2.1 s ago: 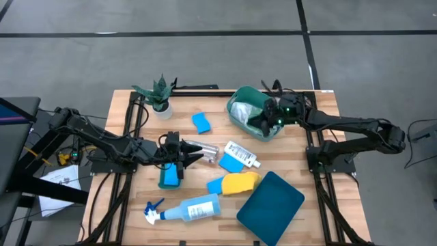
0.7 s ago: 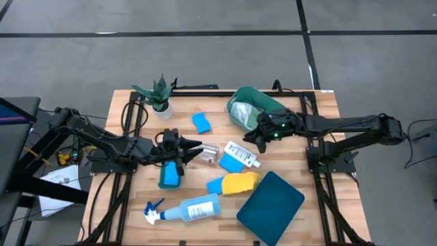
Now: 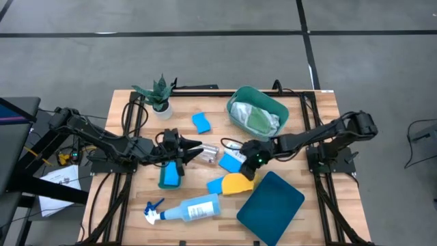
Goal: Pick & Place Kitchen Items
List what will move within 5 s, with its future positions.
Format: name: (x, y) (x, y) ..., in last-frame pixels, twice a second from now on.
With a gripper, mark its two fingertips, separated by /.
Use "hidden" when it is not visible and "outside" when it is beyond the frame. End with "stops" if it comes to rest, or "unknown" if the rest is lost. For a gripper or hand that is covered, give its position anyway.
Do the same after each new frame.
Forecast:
blue sponge: (231, 163) (231, 163) (231, 163) (231, 163) (231, 163) (230, 163) (227, 164) (230, 161) (231, 155) (228, 155) (224, 156)
robot's left gripper: (202, 143)/(204, 149) (202, 143)/(204, 149) (198, 132)/(199, 138) (197, 131)/(199, 136) (198, 131)/(199, 137) (198, 131)/(199, 137) (198, 133)/(199, 139) (198, 133)/(199, 139) (198, 135)/(200, 141) (199, 146)/(200, 150) (203, 151)/(205, 155)
robot's right gripper: (238, 171)/(240, 168) (233, 173)/(236, 173) (241, 173)/(245, 173) (237, 169)/(241, 170) (237, 170)/(241, 171) (236, 171)/(240, 172) (236, 172)/(236, 172) (239, 169)/(239, 169) (243, 161)/(243, 161) (242, 155)/(242, 155) (241, 156)/(241, 156)

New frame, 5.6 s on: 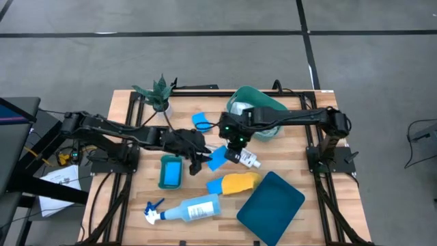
blue sponge: (218, 157) (216, 155) (215, 154) (214, 156) (215, 158) (211, 158) (197, 159) (179, 164) (172, 168) stops
robot's left gripper: (211, 153)/(213, 159) (212, 147)/(214, 153) (212, 147)/(214, 153) (210, 149)/(212, 152) (211, 153)/(211, 153) (207, 153)/(207, 153) (193, 155)/(193, 155) (172, 161)/(172, 161) (163, 164)/(163, 164) (164, 168)/(164, 168) (167, 170)/(167, 170)
robot's right gripper: (229, 153)/(229, 153) (226, 150)/(226, 150) (225, 149)/(225, 149) (223, 149)/(223, 149) (220, 148)/(220, 148) (221, 148)/(221, 148) (217, 149)/(220, 141) (216, 144)/(219, 135) stops

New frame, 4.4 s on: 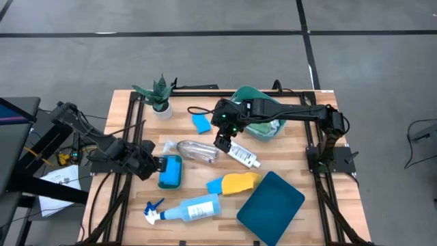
robot's left gripper: (162, 166)/(162, 166) (166, 169)/(166, 169) (166, 169)/(166, 169) (167, 170)/(167, 170) (167, 170)/(167, 170) (166, 170)/(168, 170) (165, 170)/(169, 171) (166, 170)/(170, 170) (179, 166)/(181, 168) (187, 140)/(188, 146) (186, 128)/(187, 133)

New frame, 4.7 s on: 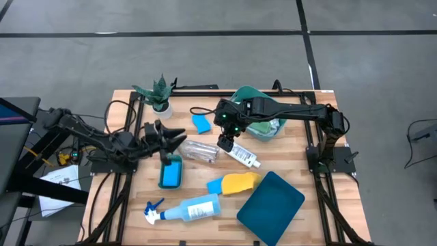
robot's left gripper: (185, 130)/(187, 135) (182, 127)/(183, 132) (168, 128)/(169, 132) (168, 127)/(169, 132) (173, 124)/(175, 128) (176, 126)/(178, 129) (176, 127)/(178, 131) (175, 131)/(180, 138) (160, 140)/(168, 142) (157, 142)/(167, 144) (161, 145)/(170, 148)
robot's right gripper: (219, 144)/(223, 135) (217, 146)/(222, 138) (221, 152)/(225, 142) (227, 152)/(231, 142) (242, 150)/(243, 143) (244, 158)/(244, 151) (243, 152)/(244, 146) stops

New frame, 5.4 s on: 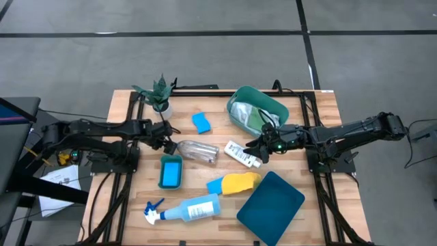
clear pump bottle: (195, 150) (195, 150) (196, 147) (197, 143) (198, 140) (201, 146) (204, 144) (202, 130) (202, 130) (205, 136) (206, 136)
robot's left gripper: (162, 145)/(171, 149) (162, 145)/(172, 149) (167, 145)/(171, 147) (168, 145)/(172, 147) (170, 135)/(174, 136) (179, 127)/(182, 130) (184, 113)/(187, 119) (190, 101)/(191, 106) (196, 105)/(196, 109) (204, 117)/(203, 121) (202, 116)/(201, 120)

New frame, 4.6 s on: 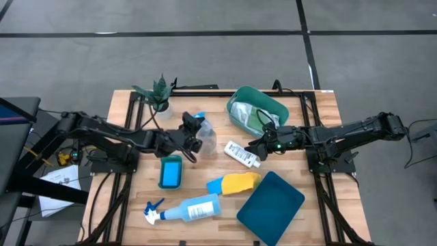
clear pump bottle: (206, 137) (206, 135) (210, 132) (215, 129) stops
robot's left gripper: (204, 118)/(203, 122) (202, 115)/(201, 118) (211, 107)/(210, 111) (212, 108)/(212, 111) (214, 109)/(214, 115) (212, 107)/(212, 115) (201, 108)/(203, 119) (190, 110)/(194, 123) (185, 110)/(190, 122) stops
robot's right gripper: (244, 149)/(248, 144) (245, 149)/(248, 145) (245, 149)/(248, 145) (245, 149)/(249, 145) (245, 148)/(249, 144) (245, 148)/(249, 144) (245, 148)/(249, 144) (243, 146)/(246, 142) (238, 122)/(243, 117) (219, 106)/(229, 101) (212, 113)/(222, 108)

